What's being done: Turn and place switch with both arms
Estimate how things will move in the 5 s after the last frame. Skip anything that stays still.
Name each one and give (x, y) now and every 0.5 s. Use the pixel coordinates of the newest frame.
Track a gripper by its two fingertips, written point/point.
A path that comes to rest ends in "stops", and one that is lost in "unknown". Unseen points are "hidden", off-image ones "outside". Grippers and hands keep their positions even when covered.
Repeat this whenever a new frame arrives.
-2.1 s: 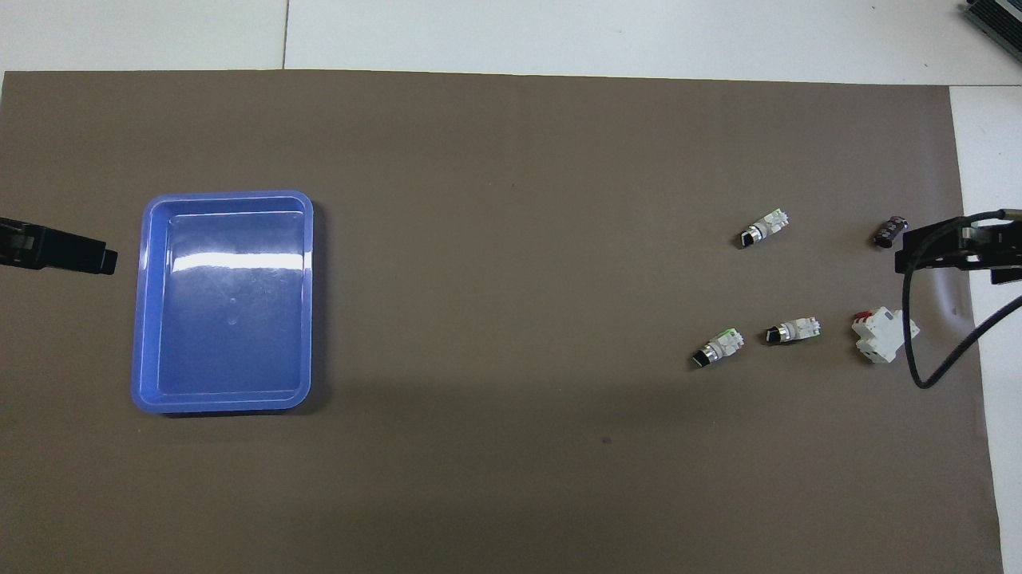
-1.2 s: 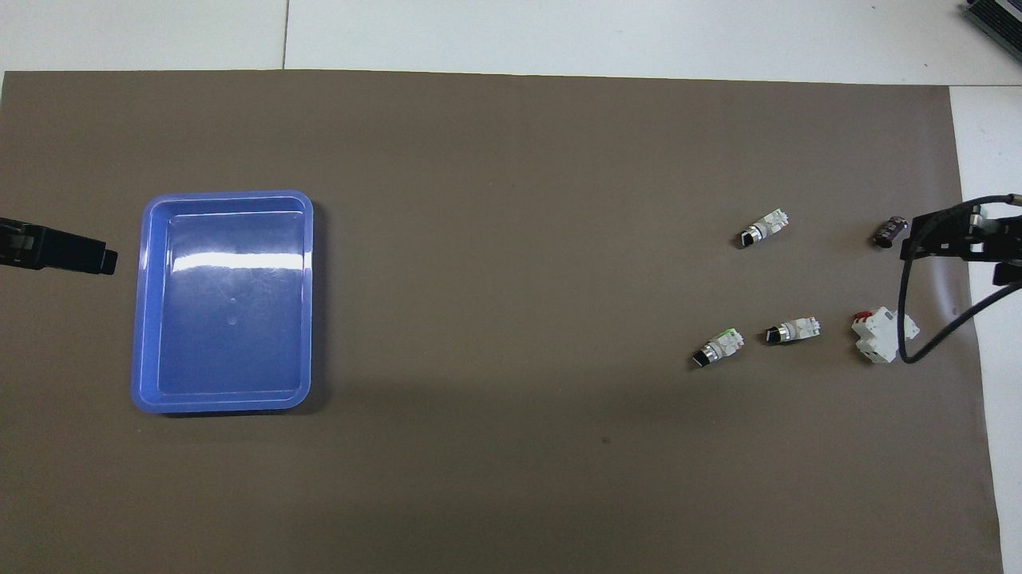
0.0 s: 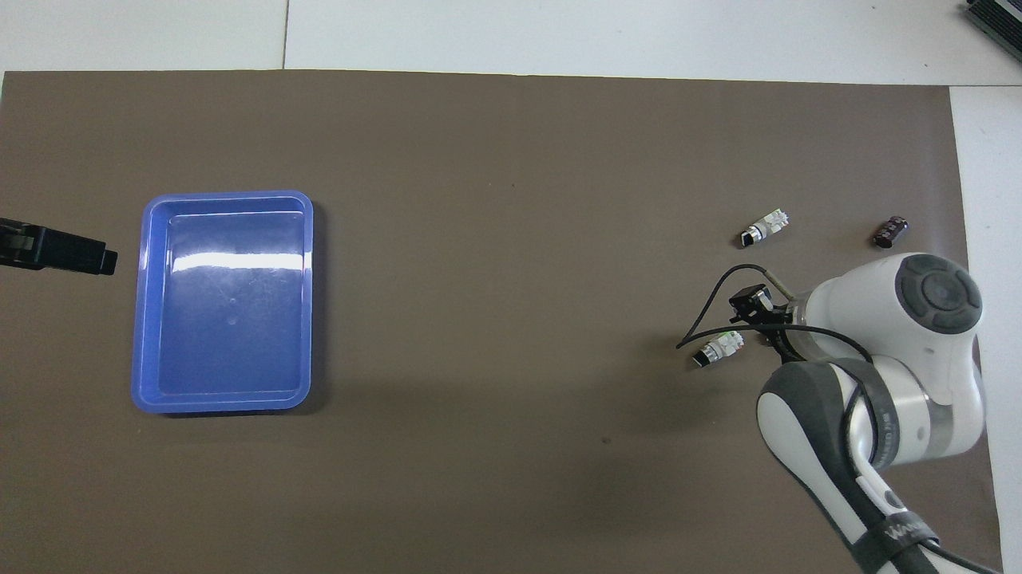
white and green selector switch with black knob: (719, 348) (719, 348) (719, 348) (720, 354) (700, 325) (670, 289) (585, 270) (508, 250) (448, 257) stops
robot's left gripper: (105, 261)/(14, 249) (106, 264)/(15, 252) (99, 265)/(8, 254) (99, 267)/(9, 256) (107, 271)/(18, 258) (136, 271)/(48, 254) (210, 236)/(142, 235) (348, 211)/(293, 251) (393, 213)/(349, 267) (414, 228)/(381, 279) (433, 233)/(407, 274)
robot's right gripper: (772, 370)/(733, 322) (752, 377)/(721, 328) (743, 369)/(716, 322) (727, 357)/(718, 340) (713, 330)/(704, 310) (674, 300)/(667, 276) (587, 295)/(583, 266) (499, 263)/(501, 232) (450, 275)/(453, 244) stops

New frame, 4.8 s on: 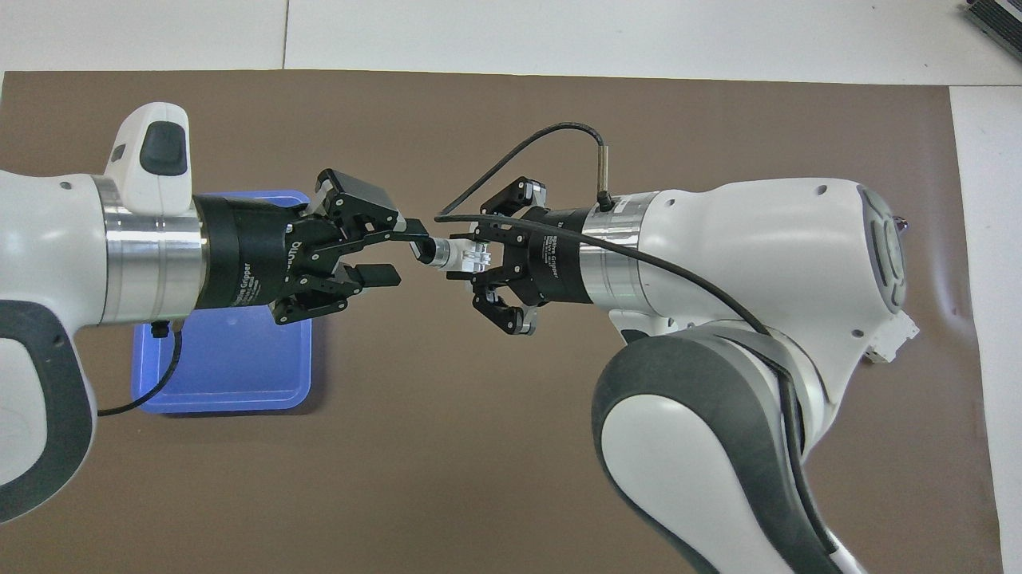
white and green selector switch with black knob: (452, 254) (452, 254) (452, 254) (452, 255) (452, 255) (452, 255) (449, 258) (441, 265) (424, 275) (404, 276) (350, 281)
robot's left gripper: (425, 229)/(399, 271) (436, 245)/(416, 274) (428, 247)/(411, 266) (430, 249)/(417, 262) (428, 253)/(422, 257) (425, 255)/(418, 253) (420, 259)/(415, 252) (406, 269)/(403, 260) (385, 278)/(382, 268) (367, 273)/(365, 263) (310, 288)/(308, 279)
robot's right gripper: (452, 274)/(455, 244) (452, 275)/(455, 244) (452, 275)/(455, 244) (452, 275)/(455, 244) (452, 275)/(455, 245) (452, 274)/(454, 243) (450, 276)/(452, 245) (438, 287)/(440, 256) (447, 292)/(450, 236) (495, 309)/(491, 221) (604, 276)/(556, 210)

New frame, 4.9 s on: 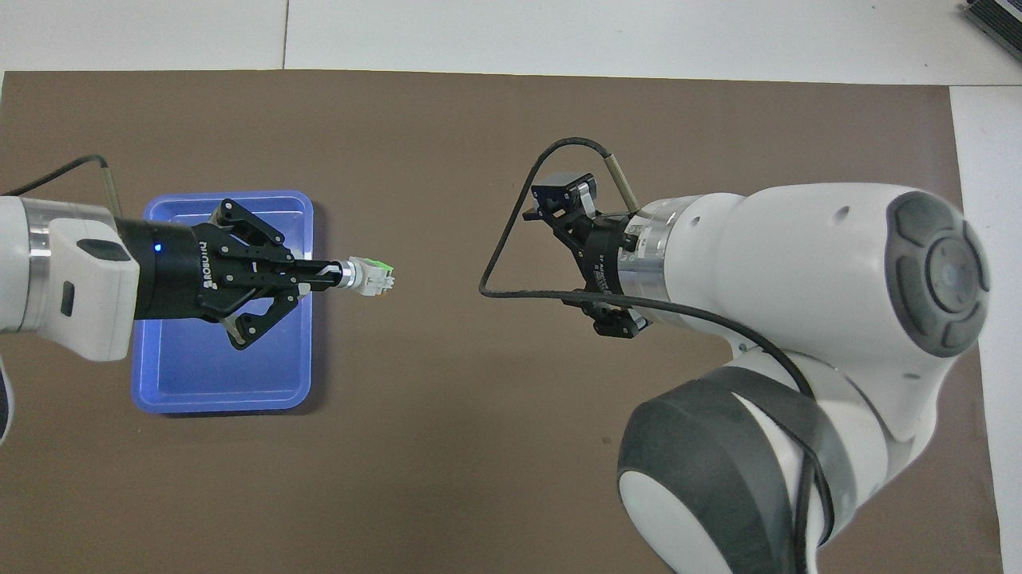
white and green selector switch with black knob: (361, 276) (306, 300) (271, 315) (238, 320) (222, 329) (230, 332) stops
robot's left gripper: (321, 281)/(319, 272) (262, 313)/(261, 305) (236, 316)/(235, 309) (206, 318)/(206, 311) (195, 329)/(195, 321) (213, 349)/(196, 300) (227, 340)/(191, 298) (240, 305)/(187, 269) (217, 268)/(145, 246) (147, 225)/(61, 211) (137, 231)/(49, 221)
robot's right gripper: (581, 285)/(540, 213) (743, 282)/(675, 242) (922, 264)/(844, 236) (973, 259)/(885, 233) (960, 282)/(871, 258) (956, 284)/(867, 260) (957, 284)/(868, 260) (964, 279)/(875, 253) (979, 278)/(890, 253) stops

